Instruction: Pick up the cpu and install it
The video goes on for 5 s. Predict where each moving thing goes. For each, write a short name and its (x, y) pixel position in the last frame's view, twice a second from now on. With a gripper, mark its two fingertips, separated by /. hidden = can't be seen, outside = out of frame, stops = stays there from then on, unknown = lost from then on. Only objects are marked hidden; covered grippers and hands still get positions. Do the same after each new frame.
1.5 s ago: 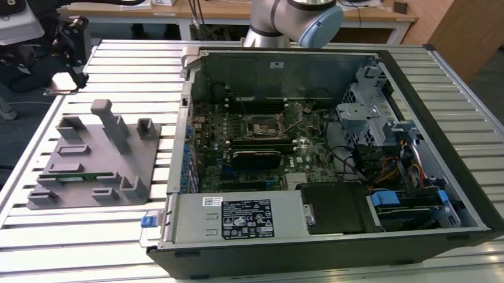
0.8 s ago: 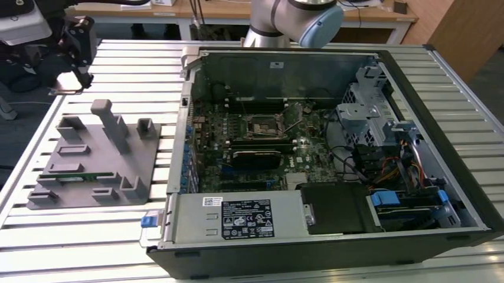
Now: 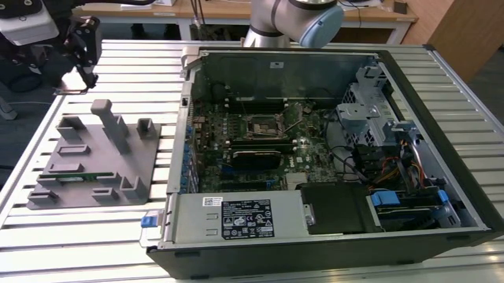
square silver CPU chip: (72, 83) (76, 83) (80, 83) (83, 83) (87, 83) (90, 83) (93, 83) (95, 83) (98, 83) (101, 83) (104, 83)
gripper: (96, 94)/(67, 94) (99, 94)/(70, 94) (102, 94)/(74, 94) (105, 94)/(77, 94) (109, 94)/(81, 94) (112, 94)/(84, 94) (115, 94)/(87, 94) (118, 93)/(89, 94) (120, 93)/(92, 94) (123, 93)/(95, 94) (126, 93)/(98, 94)

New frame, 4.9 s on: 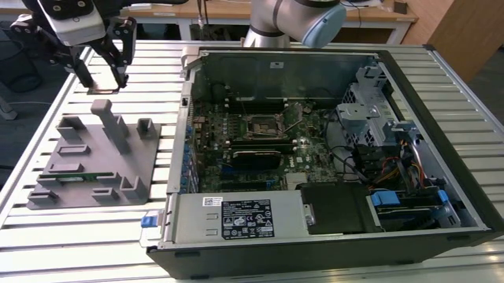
square silver CPU chip: (103, 83) (106, 83) (109, 83) (113, 83) (120, 83) (126, 83) (132, 83) (139, 83) (146, 83) (154, 83) (161, 83)
gripper: (125, 93)/(97, 94) (128, 93)/(100, 94) (130, 93)/(102, 94) (134, 93)/(106, 94) (140, 93)/(112, 93) (146, 93)/(118, 93) (152, 93)/(124, 93) (158, 93)/(131, 93) (166, 92)/(138, 93) (174, 92)/(147, 93) (179, 92)/(152, 93)

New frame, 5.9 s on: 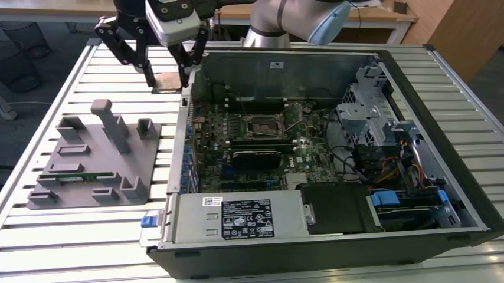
square silver CPU chip: (167, 83) (171, 83) (175, 83) (178, 83) (181, 83) (184, 83) (187, 83) (191, 83) (198, 83) (209, 83) (222, 81)
gripper: (185, 92)/(158, 93) (190, 92)/(163, 92) (191, 92)/(165, 92) (194, 92)/(167, 92) (197, 92)/(171, 92) (200, 92)/(174, 92) (203, 92)/(176, 92) (206, 92)/(179, 92) (213, 92)/(186, 92) (224, 92)/(197, 92) (235, 90)/(210, 91)

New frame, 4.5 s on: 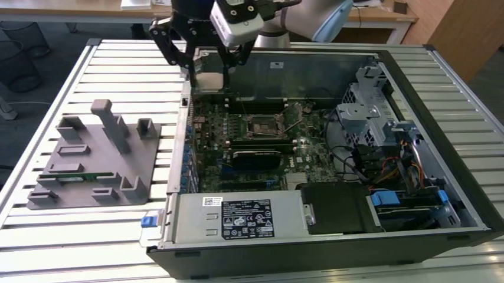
square silver CPU chip: (209, 83) (222, 81) (233, 80) (244, 78) (254, 76) (262, 75) stops
gripper: (224, 92)/(197, 92) (235, 90)/(210, 91) (246, 88)/(220, 89) (255, 86)/(230, 86) (264, 84)/(240, 84) (275, 82)/(250, 83) stops

